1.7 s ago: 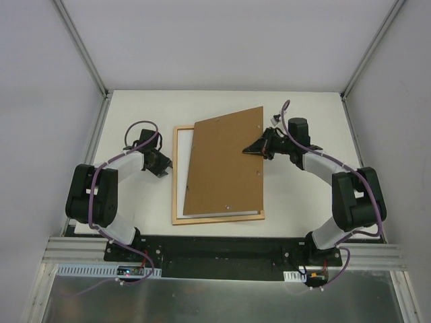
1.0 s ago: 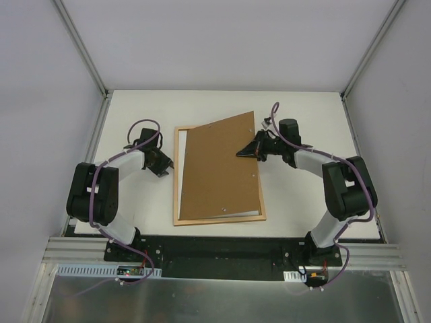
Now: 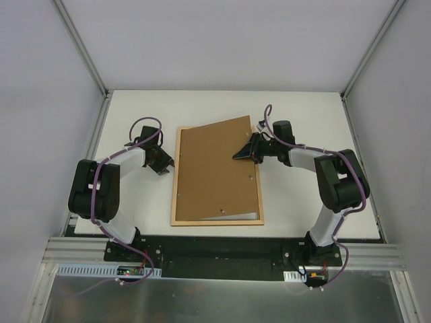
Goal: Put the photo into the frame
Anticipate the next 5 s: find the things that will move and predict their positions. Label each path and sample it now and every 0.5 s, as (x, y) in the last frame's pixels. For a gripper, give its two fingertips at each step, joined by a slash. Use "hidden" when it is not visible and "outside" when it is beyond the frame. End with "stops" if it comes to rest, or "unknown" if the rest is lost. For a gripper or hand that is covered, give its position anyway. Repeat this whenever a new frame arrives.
robot's left gripper: (169, 170)/(174, 165) (169, 170)/(174, 165) (169, 170)/(174, 165) (170, 172)/(175, 168) (170, 173)/(175, 168) (169, 173)/(175, 168) (169, 173)/(174, 168) (169, 173)/(174, 168) (167, 182)/(177, 176) (170, 191)/(181, 186) (171, 196)/(180, 191)
robot's right gripper: (233, 157)/(234, 159) (236, 163)/(246, 168) (249, 160)/(264, 164) (255, 181)/(272, 181) (252, 187)/(266, 185) (252, 188)/(265, 186) (257, 187)/(261, 186) stops

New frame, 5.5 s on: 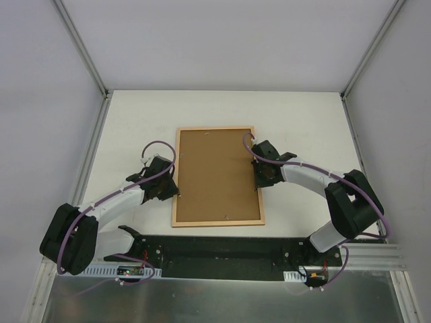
robot's right gripper: (258, 186)/(260, 186) (257, 186)/(259, 185) (257, 186)/(259, 185) (257, 185)/(259, 185) (256, 185)/(258, 184) (256, 185)/(258, 184) (256, 185)/(258, 184) (255, 185)/(258, 184) (253, 184)/(258, 184) (247, 184)/(258, 183) (247, 184)/(258, 184)

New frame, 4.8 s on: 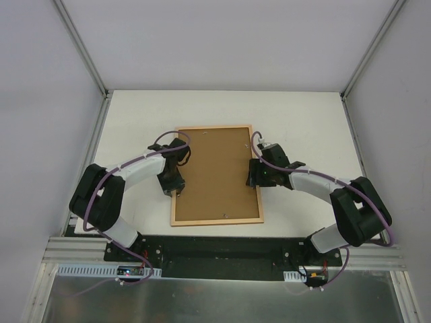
robot's left gripper: (170, 195)/(176, 193) (168, 196)/(177, 193) (173, 195)/(175, 194) (173, 195)/(174, 194) (173, 195)/(175, 195) (174, 205)/(175, 204) stops
robot's right gripper: (247, 184)/(259, 184) (247, 184)/(258, 184) (247, 184)/(258, 184) (248, 183)/(258, 184) (247, 183)/(258, 184) (247, 181)/(258, 182) (246, 185)/(262, 185) (246, 161)/(265, 160) (240, 153)/(257, 150) (239, 147)/(253, 144) (242, 145)/(247, 144)

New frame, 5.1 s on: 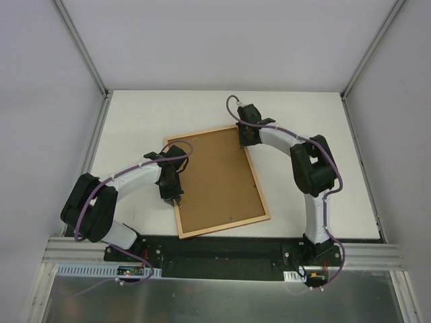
brown backing board: (213, 179) (215, 181) (218, 185) (220, 187) (221, 187) (218, 186) stops
wooden picture frame: (213, 179) (215, 181) (218, 185) (220, 187) (221, 187) (218, 186) stops
robot's left gripper: (174, 203)/(176, 203) (174, 202)/(177, 202) (172, 169)/(185, 164) (173, 165)/(185, 164) (178, 162)/(183, 162) (175, 161)/(179, 161) (171, 161)/(181, 161) (173, 162)/(180, 161) (175, 162)/(180, 162) (160, 171)/(174, 169) (166, 185)/(177, 183)
robot's right gripper: (245, 144)/(246, 144) (247, 145)/(248, 144) (258, 157)/(259, 157) (260, 158)/(261, 158) (261, 158)/(262, 158) (260, 158)/(260, 158) (260, 158)/(261, 158) (260, 158)/(261, 158) (259, 158)/(262, 158) (259, 159)/(269, 160) (260, 159)/(269, 160)

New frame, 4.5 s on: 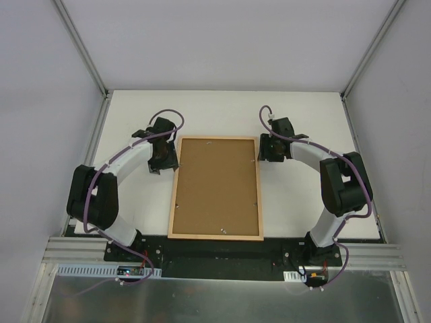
brown backing board: (217, 187) (217, 187) (217, 187) (216, 187) (213, 186) (214, 186) (219, 177) (219, 168) stops
wooden picture frame: (217, 187) (217, 187) (217, 187) (216, 187) (213, 186) (214, 186) (219, 177) (219, 168) stops
robot's left gripper: (160, 172)/(173, 169) (166, 185)/(177, 184) (166, 186)/(176, 185) (170, 185)/(175, 185) (169, 185)/(172, 185) (172, 185)/(175, 185) (176, 168)/(180, 168) (165, 159)/(178, 154) (191, 203)/(203, 193) (207, 213)/(219, 201) (211, 215)/(222, 204)

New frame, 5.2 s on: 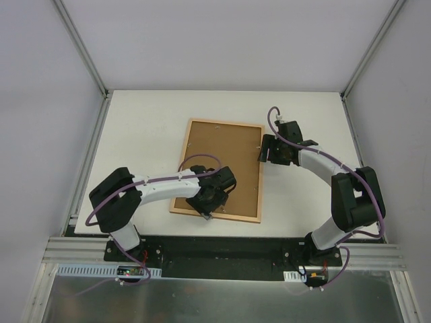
brown backing board: (220, 170) (220, 170) (230, 167) (236, 166) (227, 166) (219, 167) stops
wooden picture frame: (220, 170) (220, 170) (230, 167) (236, 166) (227, 166) (219, 167) stops
robot's left gripper: (212, 217)/(222, 205) (212, 221)/(224, 209) (215, 217)/(220, 210) (194, 196)/(196, 195) (172, 178)/(173, 177) (163, 170)/(165, 171) stops
robot's right gripper: (259, 159)/(274, 161) (260, 158)/(274, 160) (260, 158)/(274, 160) (260, 157)/(274, 160) (263, 156)/(278, 159) (267, 159)/(284, 161) (260, 160)/(276, 159) (260, 156)/(272, 156) (269, 156)/(269, 155) stops

